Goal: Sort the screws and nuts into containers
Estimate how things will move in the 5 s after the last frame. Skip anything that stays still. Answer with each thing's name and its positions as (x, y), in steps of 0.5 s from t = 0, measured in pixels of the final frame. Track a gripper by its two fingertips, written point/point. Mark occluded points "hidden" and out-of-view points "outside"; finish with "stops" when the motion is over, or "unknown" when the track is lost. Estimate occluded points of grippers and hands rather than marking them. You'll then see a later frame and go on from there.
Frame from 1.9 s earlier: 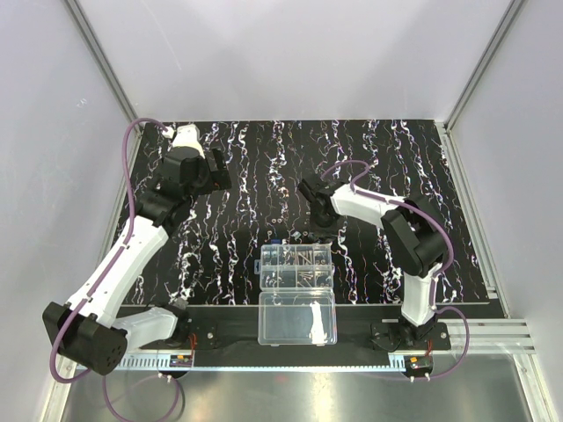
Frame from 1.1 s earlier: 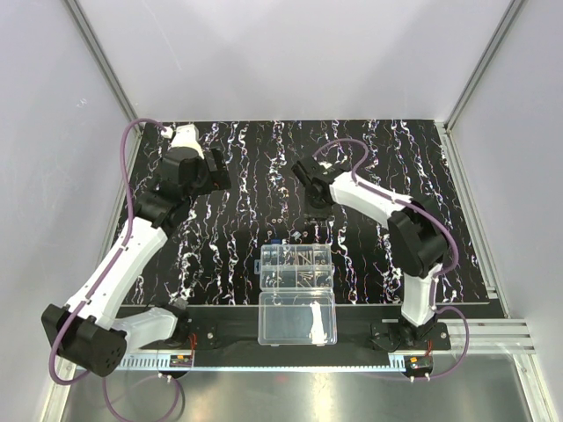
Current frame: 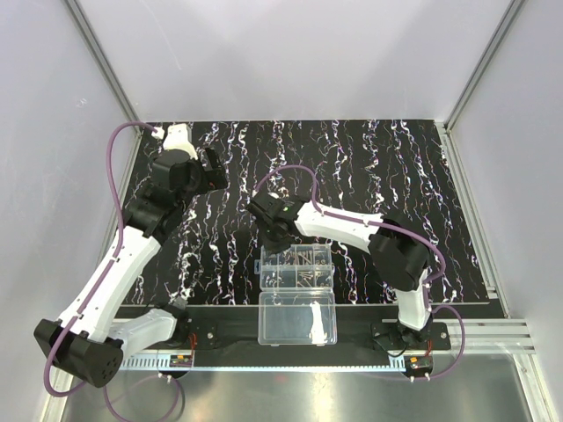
large silver nut: hidden (296, 235) (296, 235) (296, 235) (296, 235) (296, 234) hidden hidden hidden hidden (267, 258)
robot's right gripper: (269, 253)/(274, 252) (261, 247)/(277, 242) (293, 225)/(308, 223) (291, 232)/(304, 230) (290, 236)/(300, 231) (295, 236)/(299, 233) (295, 225)/(295, 225) (264, 233)/(264, 233) (265, 255)/(266, 254) (263, 258)/(274, 250) (289, 214)/(309, 210)

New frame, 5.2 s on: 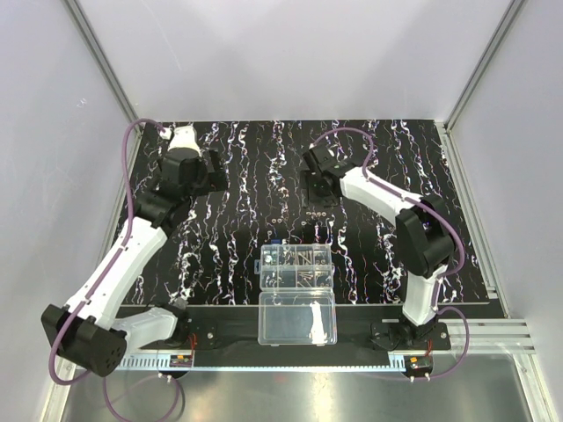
small silver nut: (304, 222) (304, 222) (304, 222) (304, 222) (304, 222) hidden hidden hidden (278, 278) stops
robot's right gripper: (306, 206)/(323, 205) (300, 221)/(311, 219) (298, 224)/(307, 223) (301, 224)/(306, 223) (302, 223)/(304, 223) (297, 215)/(299, 215) (278, 255)/(280, 254) (271, 272)/(273, 272) (268, 275)/(273, 272) (270, 247)/(285, 241) (295, 208)/(307, 207)

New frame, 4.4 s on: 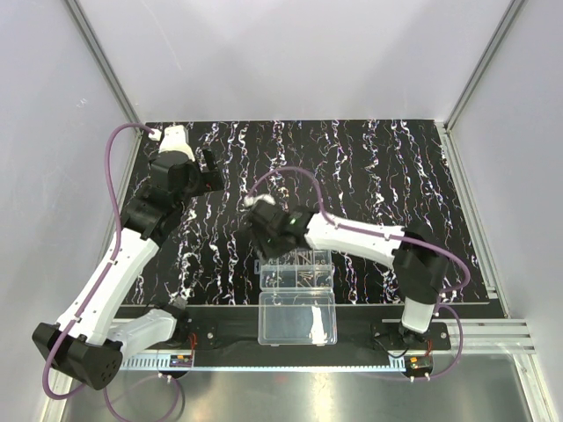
robot's right gripper: (264, 256)/(278, 249) (298, 206)/(311, 205) (280, 222)/(289, 220) (279, 224)/(287, 221) (281, 221)/(285, 219) (282, 220)/(284, 219) (280, 217)/(286, 214) (280, 213)/(286, 210) (281, 211)/(283, 210) (284, 211)/(286, 211) (273, 255)/(274, 254)

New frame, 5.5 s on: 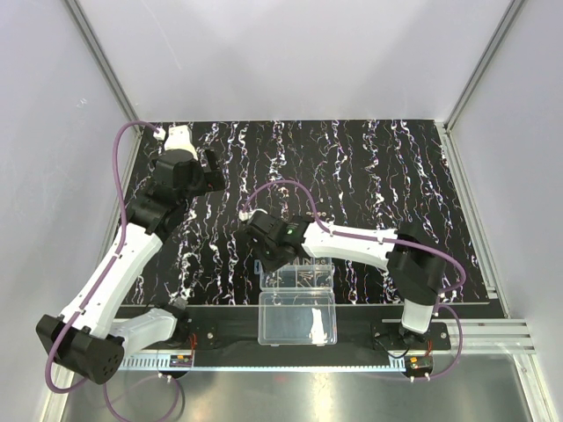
robot's right gripper: (266, 269)/(268, 268) (259, 267)/(274, 258) (275, 199)/(290, 195) (284, 205)/(295, 202) (270, 216)/(279, 213) (270, 221)/(279, 217) (271, 221)/(279, 219) (273, 222)/(280, 221) (273, 221)/(279, 221) (276, 220)/(276, 220) (281, 219)/(282, 219)

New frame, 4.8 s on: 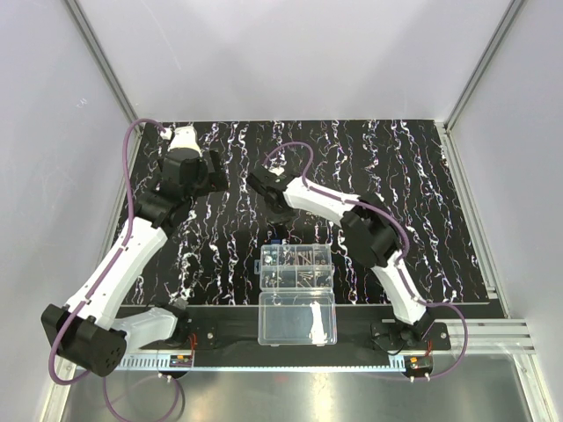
robot's right gripper: (281, 222)/(282, 222) (267, 244)/(268, 244) (265, 272)/(266, 272) (262, 274)/(270, 269) (267, 220)/(278, 216) (267, 227)/(278, 223) (265, 231)/(275, 227) (267, 231)/(274, 228) stops

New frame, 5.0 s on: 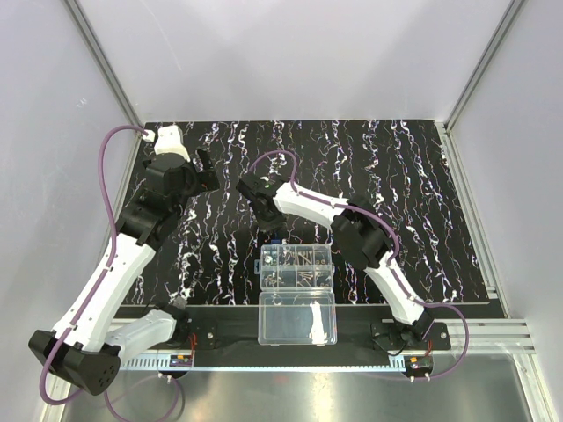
small silver nut: (269, 233) hidden hidden hidden hidden (269, 278) stops
robot's right gripper: (271, 233)/(272, 232) (271, 228)/(272, 228) (268, 231)/(269, 230) (272, 267)/(273, 266) (267, 266)/(268, 265) (263, 272)/(269, 269) (269, 247)/(283, 242) (320, 198)/(334, 198) (320, 199)/(330, 199) (319, 199)/(326, 199) (321, 200)/(324, 199)

